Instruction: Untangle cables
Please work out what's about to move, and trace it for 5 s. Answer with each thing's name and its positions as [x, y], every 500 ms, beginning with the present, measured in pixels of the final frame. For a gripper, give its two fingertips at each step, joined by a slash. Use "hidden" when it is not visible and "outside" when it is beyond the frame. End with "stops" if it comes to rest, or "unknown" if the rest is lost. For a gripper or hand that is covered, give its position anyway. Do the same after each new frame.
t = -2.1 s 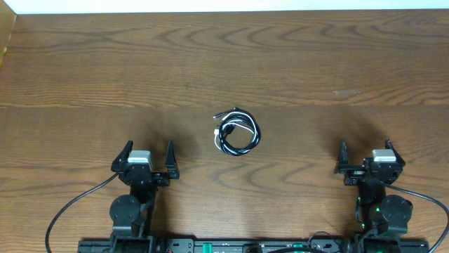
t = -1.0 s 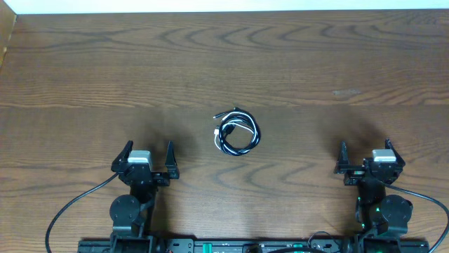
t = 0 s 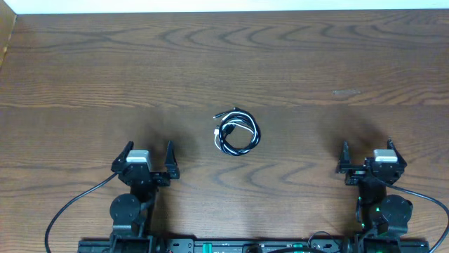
long black cable: [238, 131] [238, 131] [238, 131] [240, 133] [244, 136] [249, 139] [258, 140] [257, 143] [255, 147] [253, 136] [265, 134]
short black cable: [239, 133] [239, 133] [239, 133] [241, 135] [245, 138] [250, 141] [260, 142] [258, 145] [256, 149] [253, 139] [265, 138]
white cable: [236, 132] [236, 132] [236, 132] [239, 134] [243, 138] [249, 141] [259, 142] [256, 145] [254, 148] [254, 142] [267, 140]
robot's left gripper: [132, 144]/[169, 145] [140, 149]/[174, 146] [145, 154]/[180, 146] [176, 112]/[207, 108] [214, 138]/[228, 139] [232, 145]/[234, 145] [252, 133]/[254, 134] [229, 147]/[245, 147] [235, 161]/[237, 161] [261, 129]/[263, 130] [240, 129]/[241, 129]
robot's right gripper: [345, 141]/[386, 142] [347, 140]/[386, 145] [333, 121]/[369, 121] [296, 112]/[330, 104] [296, 114]/[329, 107] [296, 115]/[329, 110] [274, 131]/[296, 127] [271, 133]/[296, 130] [272, 134]/[297, 130] [259, 142]/[280, 137] [277, 137]/[277, 137]

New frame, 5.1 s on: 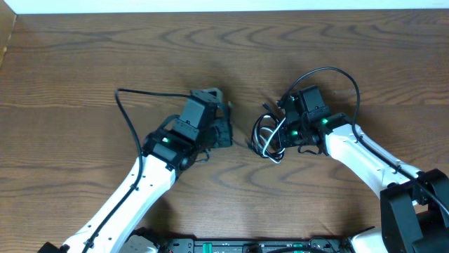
long black cable: [268, 134] [262, 131] [259, 126] [255, 121] [232, 91] [234, 77] [239, 90] [248, 89] [258, 67] [268, 50] [275, 62]
short black cable: [267, 138] [264, 136] [265, 132] [267, 129] [239, 112] [236, 106] [250, 113] [257, 120] [266, 122] [274, 122] [274, 122]
white cable: [270, 140] [269, 139] [270, 133] [272, 128] [232, 129] [227, 126] [245, 126] [256, 129] [270, 124] [282, 118] [283, 117]
robot's left gripper: [225, 127]/[231, 127] [240, 138]/[256, 137] [253, 123]/[254, 123] [237, 106]/[238, 106] [212, 85]/[213, 85] [231, 57]/[231, 57] [229, 76]/[231, 75] [206, 95]/[225, 92] [192, 110]/[215, 105] [217, 121]/[240, 120] [212, 119]/[236, 118]
robot's right gripper: [275, 136]/[275, 136] [269, 135]/[269, 135] [266, 146]/[280, 145] [288, 136]/[304, 138] [291, 119]/[310, 121] [255, 100]/[275, 93] [278, 108]/[278, 108] [285, 84]/[285, 84] [294, 64]/[294, 64] [292, 21]/[292, 21] [302, 21]/[302, 21]

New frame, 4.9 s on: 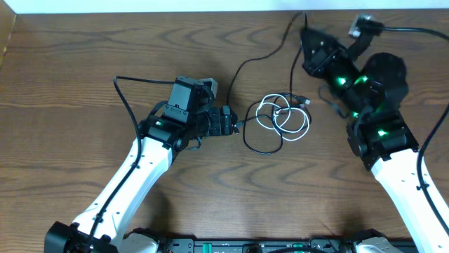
long black cable: [274, 61] [276, 66] [247, 84] [306, 100] [387, 117] [420, 123] [384, 113] [347, 104] [363, 101] [398, 101] [398, 107]
robot's left gripper: [212, 119]/[236, 118] [212, 119]/[236, 118] [210, 118]/[235, 117] [189, 126]/[215, 124] [189, 126]/[215, 124] [189, 127]/[215, 125] [188, 131]/[214, 129] stops
robot's right gripper: [303, 30]/[303, 30] [289, 29]/[289, 29] [242, 81]/[242, 81] [416, 10]/[416, 10] [434, 96]/[434, 96] outside outside [354, 109]/[372, 114] [348, 124]/[348, 124] outside [376, 82]/[400, 86]

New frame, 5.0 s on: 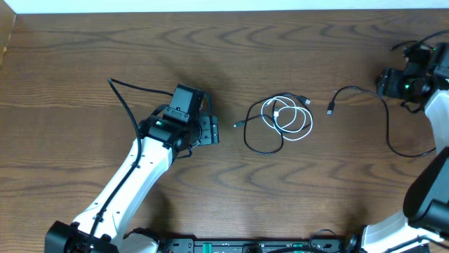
long black cable: [397, 107] [411, 103] [426, 99] [430, 106] [431, 115] stops
short black cable: [274, 122] [274, 122] [274, 122] [274, 122] [273, 121] [267, 116] [262, 110] [260, 107] [260, 107] [262, 103] [264, 98]
white cable: [286, 118] [286, 118] [286, 118] [286, 118] [285, 119] [279, 122] [273, 125] [271, 128] [272, 132] [346, 103] [424, 71]
robot's left gripper: [189, 132]/[216, 129] [189, 131]/[216, 129] [189, 132]/[216, 129] [189, 132]/[216, 129] [192, 135]/[219, 131] [191, 139]/[218, 135] [192, 136]/[219, 132] [199, 132]/[225, 126] [198, 135]/[224, 129] stops
robot's right gripper: [377, 80]/[401, 85] [372, 99]/[389, 101] outside [375, 83]/[398, 94] [291, 123]/[307, 116] [268, 84]/[268, 84] [295, 2]/[295, 2] [326, 62]/[342, 62] [273, 120]/[289, 120] [296, 102]/[296, 102] outside

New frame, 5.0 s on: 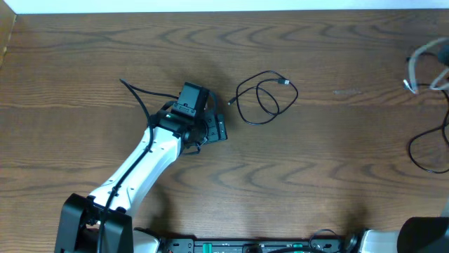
short black cable: [265, 98] [265, 98] [265, 98] [265, 98] [265, 98] [265, 98] [280, 101] [358, 100] [412, 107] stops
white cable: [429, 69] [435, 82] [440, 96] [445, 110] [445, 110] [445, 110] [445, 110] hidden [445, 110] stops
robot's left gripper: [198, 136]/[224, 129] [198, 136]/[224, 129] [198, 136]/[224, 130] [198, 136]/[224, 130] [198, 137]/[224, 131] [197, 137]/[224, 131] [197, 138]/[224, 132] [197, 138]/[224, 132] [197, 134]/[224, 130] [136, 163]/[167, 155] [111, 170]/[152, 161]
robot's right gripper: outside [426, 49]/outside [272, 95]/[293, 85] [257, 120]/[272, 105] [252, 105]/[277, 86] [253, 120]/[270, 109] [269, 117]/[269, 117] outside [377, 57]/[408, 60] [314, 120]/[348, 118] [333, 130]/[374, 125]

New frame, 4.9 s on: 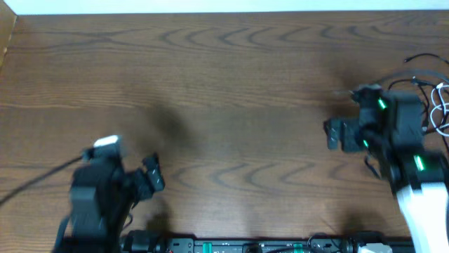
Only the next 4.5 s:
robot's left gripper: [118, 163]/[156, 154] [112, 188]/[153, 179] [112, 188]/[153, 180] [112, 188]/[153, 180] [112, 188]/[153, 180] [112, 188]/[153, 180] [123, 155]/[158, 149] [115, 140]/[153, 135] [122, 146]/[158, 142] [122, 146]/[159, 142]
robot's right gripper: [326, 124]/[364, 120] [338, 175]/[380, 171] [346, 145]/[393, 138] [337, 135]/[381, 129] [328, 145]/[369, 138] stops

